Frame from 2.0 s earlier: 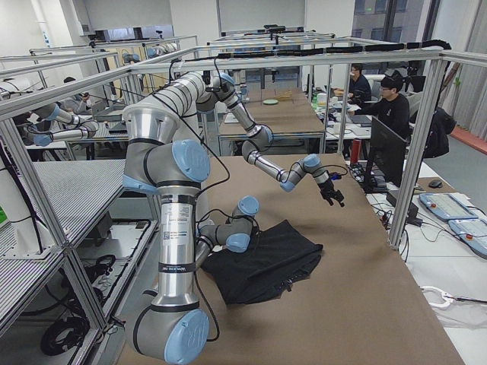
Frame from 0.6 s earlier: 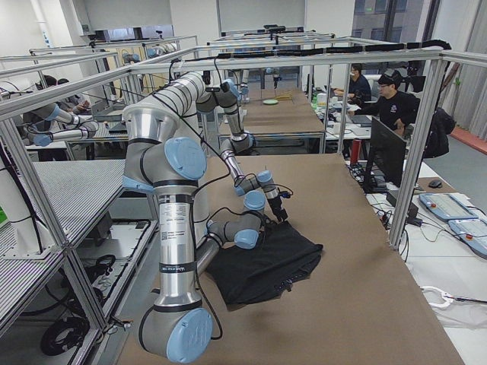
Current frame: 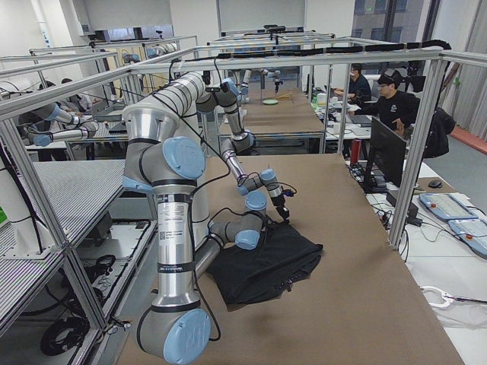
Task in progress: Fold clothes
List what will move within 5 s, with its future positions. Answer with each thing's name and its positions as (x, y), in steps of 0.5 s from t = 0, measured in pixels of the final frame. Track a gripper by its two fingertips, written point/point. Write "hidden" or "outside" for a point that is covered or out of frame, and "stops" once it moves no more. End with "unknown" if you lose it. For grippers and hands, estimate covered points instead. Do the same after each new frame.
black garment: (262, 262) (269, 258) (285, 254) (304, 251) stops
left gripper: (274, 227)/(272, 226) (276, 226)/(274, 225) (279, 226)/(277, 225) (283, 227)/(281, 226) (279, 235)/(277, 233) (274, 244)/(271, 241) (268, 253)/(266, 248) (264, 254)/(262, 250) (260, 254)/(258, 249) stops
right gripper: (286, 222)/(288, 221) (295, 217)/(297, 216) (319, 216)/(321, 216) (346, 217)/(348, 216) (347, 215)/(351, 216) (344, 214)/(350, 216) (341, 212)/(349, 216) stops

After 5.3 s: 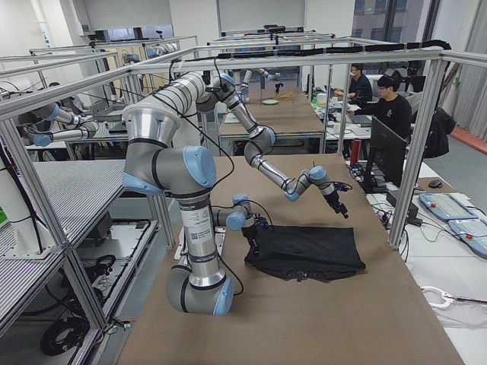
black garment: (306, 252) (306, 252) (306, 252) (305, 253) (301, 256) (295, 258) stops
left gripper: (257, 257)/(256, 252) (256, 257)/(255, 253) (256, 257)/(255, 255) (254, 260)/(253, 258) (250, 265)/(250, 262) (245, 271)/(245, 267) (248, 274)/(248, 270) (260, 275)/(259, 270) (272, 276)/(271, 270) (278, 281)/(276, 276) (284, 289)/(283, 284)

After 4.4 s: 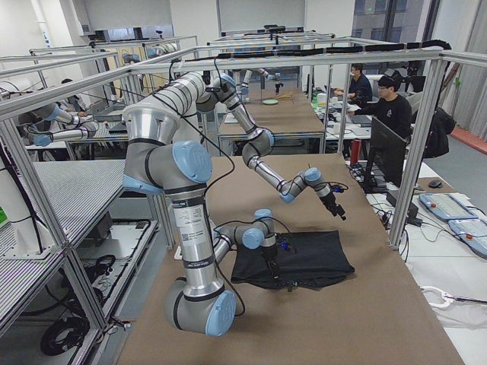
left gripper: (277, 280)/(275, 275) (283, 288)/(282, 283) (297, 287)/(296, 283) (312, 285)/(312, 282) (316, 281)/(315, 278) (317, 277)/(316, 274) (292, 277)/(295, 272) (265, 276)/(273, 270) (240, 276)/(253, 269) (238, 279)/(251, 271) (236, 280)/(248, 274)

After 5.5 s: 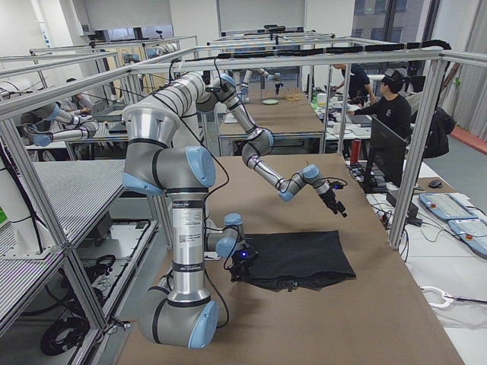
right gripper: (336, 214)/(345, 217) (329, 214)/(338, 217) (322, 215)/(331, 217) (315, 216)/(323, 217) (312, 217)/(321, 217) (305, 219)/(314, 220) (297, 222)/(307, 223) (279, 225)/(287, 225) (260, 227)/(268, 227) (242, 230)/(249, 229) (240, 233)/(245, 232)

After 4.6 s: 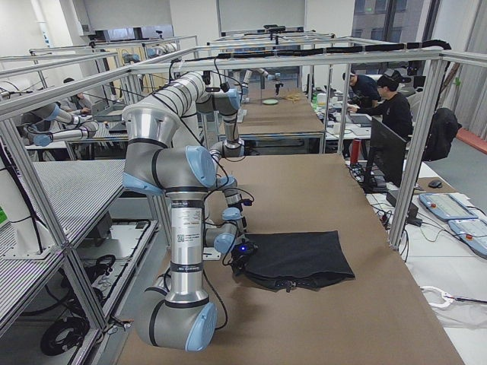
black garment: (293, 259) (293, 259) (293, 258) (291, 256) (291, 254) (297, 255) (303, 256) (309, 257) (312, 257) (314, 258) (317, 258)
left gripper: (236, 275)/(239, 273) (236, 275)/(239, 273) (236, 273)/(239, 272) (237, 259)/(240, 258) (241, 248)/(245, 246) (266, 253)/(269, 251) (291, 257)/(294, 256) (316, 262)/(319, 261) (335, 275)/(336, 272) (355, 289)/(354, 284) (371, 300)/(368, 294)
right gripper: (240, 230)/(247, 230) (240, 233)/(245, 232) (240, 234)/(243, 234) (245, 219)/(247, 218) (252, 206)/(255, 205) (274, 210)/(276, 209) (295, 214)/(298, 214) (316, 218)/(319, 217) (326, 210)/(328, 211) (336, 202)/(338, 204) (342, 191)/(345, 194)

